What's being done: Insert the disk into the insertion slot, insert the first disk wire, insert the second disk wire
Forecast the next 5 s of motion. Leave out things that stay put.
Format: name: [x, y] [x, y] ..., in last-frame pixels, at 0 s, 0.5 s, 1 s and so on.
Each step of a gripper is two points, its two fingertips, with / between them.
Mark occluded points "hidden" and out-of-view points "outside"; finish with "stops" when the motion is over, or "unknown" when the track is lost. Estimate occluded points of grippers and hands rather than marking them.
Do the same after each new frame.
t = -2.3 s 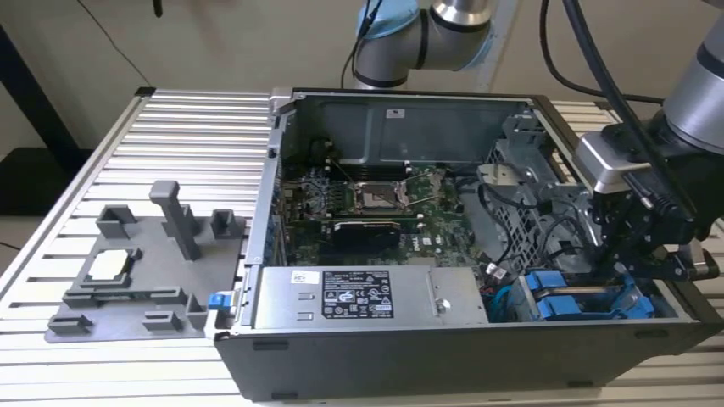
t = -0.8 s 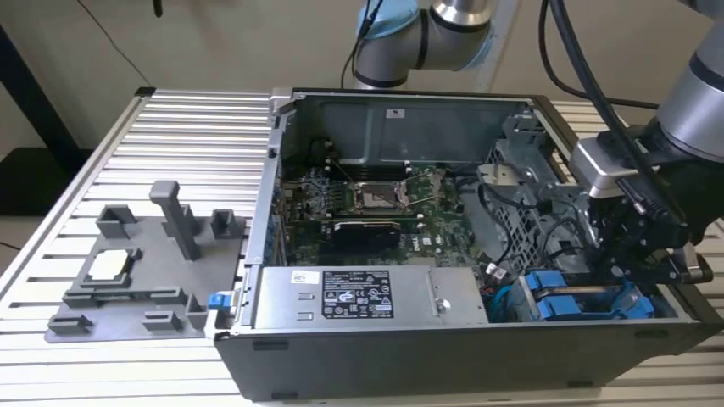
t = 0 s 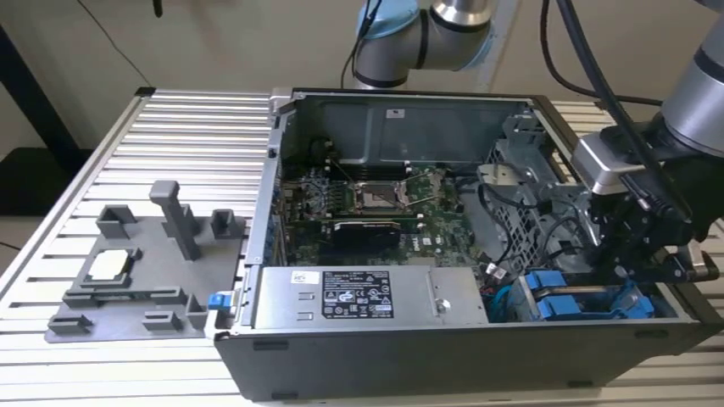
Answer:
gripper: [600, 263]/[609, 277] [604, 258]/[614, 272] [612, 250]/[622, 264] [620, 240]/[631, 254] [625, 235]/[636, 249] [626, 234]/[636, 249] [621, 228]/[631, 242] [614, 219]/[624, 232] [610, 212]/[620, 224] [607, 205]/[617, 217] [606, 200]/[616, 212]

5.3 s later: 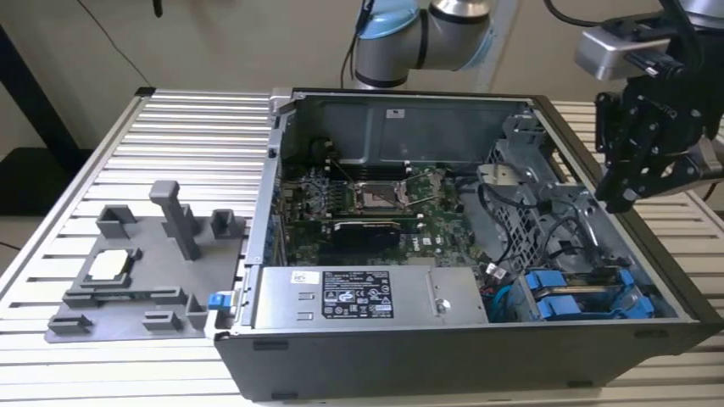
gripper: [606, 198]/[616, 209] [605, 197]/[615, 208] [603, 197]/[613, 208] [593, 196]/[603, 207] [583, 195]/[592, 205] [576, 195]/[585, 205] [568, 194]/[578, 204] [558, 193]/[568, 203] [552, 195]/[561, 205] [546, 198]/[555, 208] [540, 200]/[549, 209]

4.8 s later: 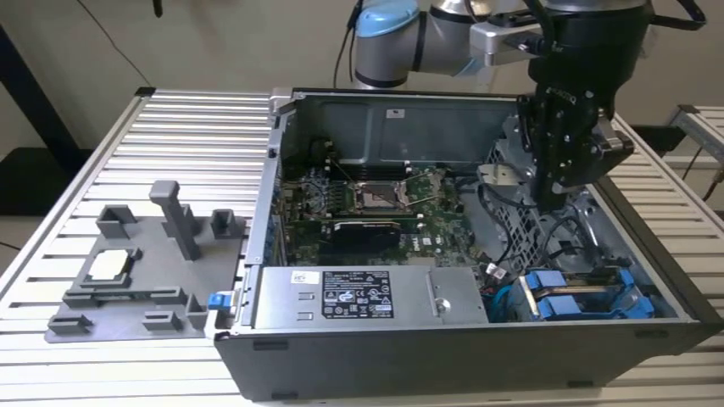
gripper: [542, 199]/[551, 208] [538, 201]/[548, 210] [537, 203]/[547, 211] [531, 202]/[541, 210] stops

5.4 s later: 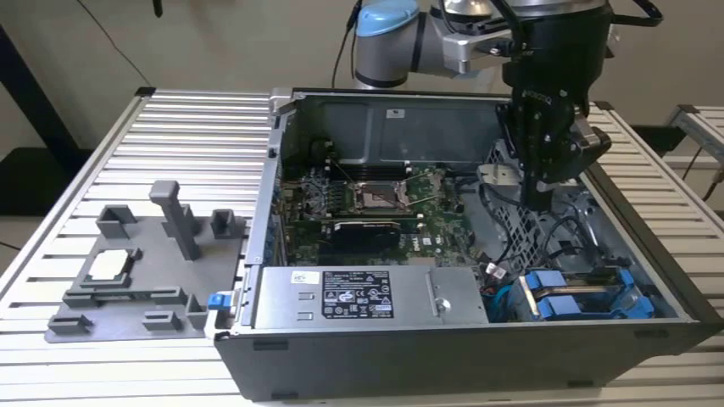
black disk wire with plug: [509, 206] [513, 209] [519, 212] [526, 217] [532, 223] [537, 227] [539, 229] [540, 230] [542, 232] [542, 232] [536, 225]
gripper: [534, 204]/[537, 207] [539, 210]/[543, 213] [548, 219]/[552, 222] [559, 230]/[564, 233] [572, 242]/[576, 246] [581, 252]/[586, 256] [589, 260]/[594, 264] [592, 263]/[597, 267] [592, 264]/[598, 268] [587, 258]/[592, 263] [578, 247]/[582, 251]

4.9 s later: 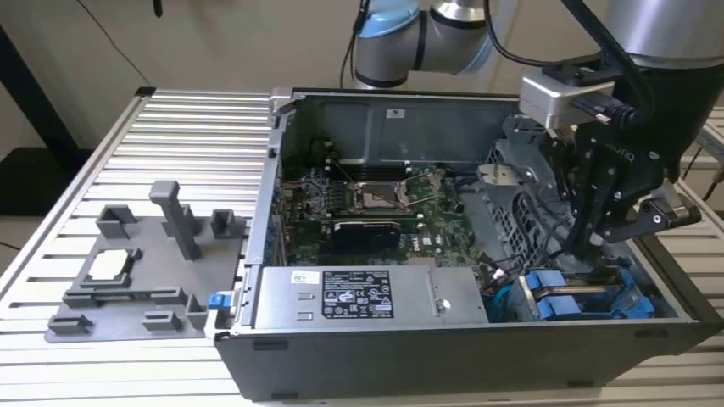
black disk wire with plug: [537, 226] [532, 220] [528, 216] [527, 215] [525, 215] [525, 217] [527, 220] [531, 223] [533, 224] stops
gripper: [580, 249]/[584, 254] [571, 237]/[575, 242] [565, 226]/[568, 231] [562, 222]/[566, 227] [560, 226]/[564, 231] [560, 230]/[563, 235] [565, 235]/[568, 240] [571, 240]/[575, 245] [572, 245]/[576, 250] [574, 249]/[577, 254] [578, 254]/[581, 259]

